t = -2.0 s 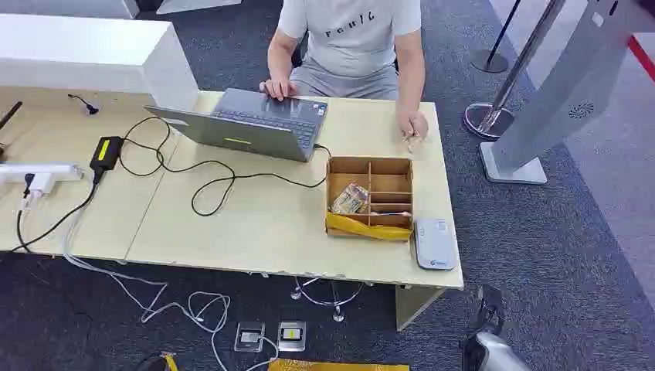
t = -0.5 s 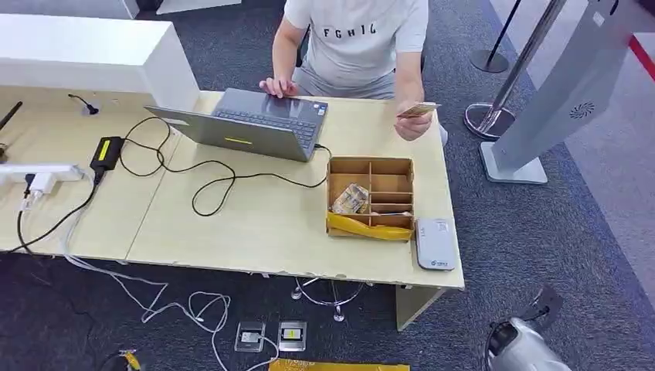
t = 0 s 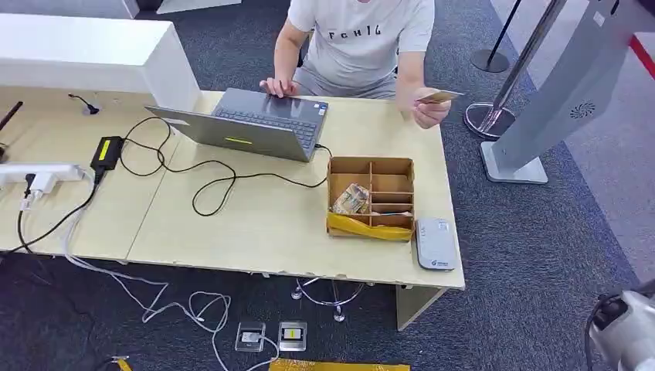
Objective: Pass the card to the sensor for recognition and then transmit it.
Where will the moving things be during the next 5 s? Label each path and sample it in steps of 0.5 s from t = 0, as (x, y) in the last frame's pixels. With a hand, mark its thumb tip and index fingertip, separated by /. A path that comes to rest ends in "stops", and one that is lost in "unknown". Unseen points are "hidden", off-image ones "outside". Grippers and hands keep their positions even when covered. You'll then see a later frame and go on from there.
gold patterned card: (439, 97) (436, 73) (432, 96) (438, 113) (458, 120) (470, 124) (475, 136) (484, 157) (491, 165) (491, 165) (490, 158)
five-fingered robot hand: outside outside outside outside (545, 125)/(528, 108) (505, 137)/(505, 107) (490, 152)/(487, 129) (493, 164)/(494, 133) (494, 169)/(495, 129) (491, 169)/(490, 133) (490, 164)/(493, 144)
human hand on the right: (425, 99)/(417, 105) (430, 76)/(422, 82) (423, 97)/(420, 103) (429, 112)/(426, 118) (452, 117)/(445, 124) (463, 119)/(453, 126) (473, 132)/(461, 139) (483, 150)/(472, 158) (491, 156)/(478, 164) (472, 150)/(459, 158) (418, 132)/(414, 140)

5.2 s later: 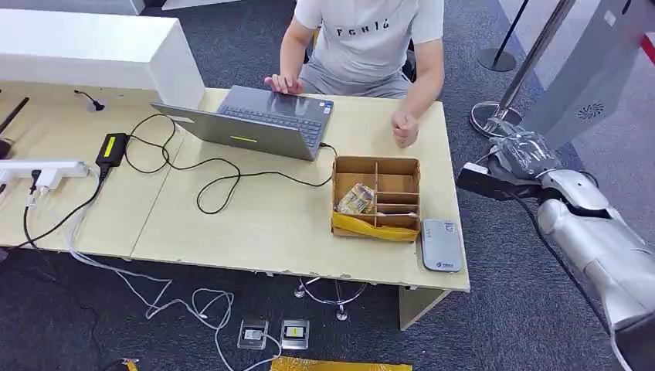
gold patterned card: (489, 156) (484, 176) (470, 198) (468, 216) (467, 234) (475, 245) (483, 243) (497, 212) (503, 162) (484, 145) (456, 143)
silver card reader: (441, 245) (441, 245) (441, 245) (441, 245) (441, 245) (441, 244) (448, 242) (454, 242) stops
five-fingered robot hand: (490, 162)/(494, 149) (486, 181)/(490, 168) (472, 203)/(476, 191) (469, 222)/(469, 208) (467, 241)/(462, 225) (475, 252)/(475, 235) (484, 249)/(485, 233) (499, 218)/(501, 202) (507, 168)/(510, 151) (489, 151)/(491, 133) (466, 152)/(467, 131)
human hand on the right: (397, 124)/(396, 133) (364, 121)/(360, 126) (362, 122)/(358, 127) (361, 122)/(357, 127) (360, 123)/(356, 127) (360, 123)/(356, 127) (360, 125)/(356, 129) (361, 123)/(358, 128) (375, 117)/(373, 124) (404, 119)/(407, 130) (425, 135)/(438, 146)

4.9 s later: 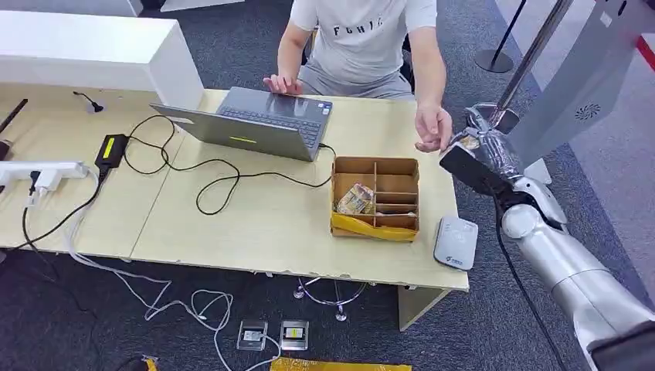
gold patterned card: (462, 143) (431, 139) (401, 134) (382, 131) stops
five-fingered robot hand: (467, 151)/(468, 131) (462, 159)/(463, 131) (456, 166)/(458, 130) (446, 185)/(450, 141) (429, 218)/(438, 168) (411, 252)/(425, 195) (400, 244)/(414, 183) (389, 236)/(404, 174) (382, 233)/(395, 176) (378, 235)/(392, 182) (376, 233)/(389, 181)
human hand on the right: (430, 136)/(443, 148) (407, 130)/(416, 140) (383, 124)/(390, 132) (370, 121)/(373, 129) (370, 123)/(371, 133) stops

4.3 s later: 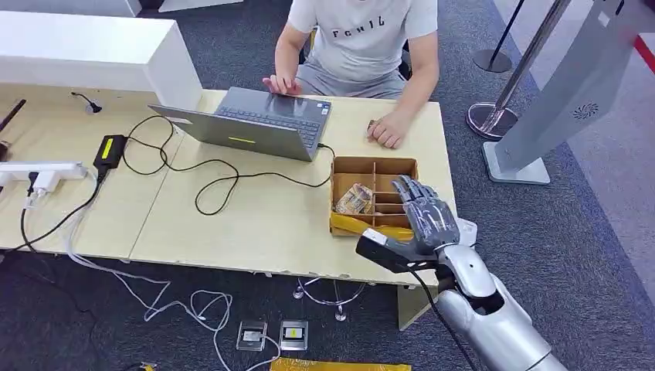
five-fingered robot hand: (379, 236)/(393, 182) (377, 234)/(390, 181) (375, 232)/(388, 180) (372, 230)/(385, 178) (377, 232)/(385, 189) (379, 234)/(384, 193) (379, 237)/(383, 189) (379, 236)/(385, 187) (381, 236)/(387, 187) (383, 235)/(390, 187) (386, 228)/(392, 195)

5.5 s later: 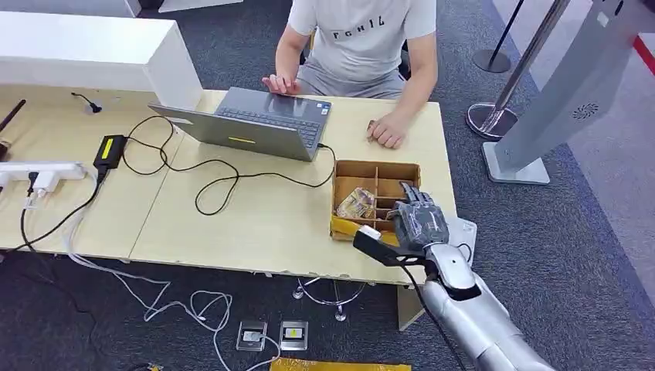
gold patterned card: (394, 210) (394, 210) (405, 182) (406, 163) (406, 153) (405, 149) (392, 127) (394, 125) (392, 125) stops
five-fingered robot hand: (390, 218)/(394, 208) (390, 218)/(394, 208) (410, 185)/(407, 174) (412, 166)/(409, 155) (412, 157)/(406, 147) (405, 158)/(400, 144) (394, 172)/(409, 131) (414, 145)/(446, 95) (483, 129)/(520, 86) (575, 167)/(607, 147) (632, 304)/(643, 285)
human hand on the right: (372, 125)/(368, 137) (372, 125)/(368, 137) (372, 125)/(368, 136) (375, 123)/(374, 133) (389, 126)/(396, 139) (394, 130)/(401, 143) (384, 116)/(387, 124) (387, 117)/(389, 125) (383, 122)/(386, 132) (374, 121)/(382, 132) (376, 116)/(380, 129)

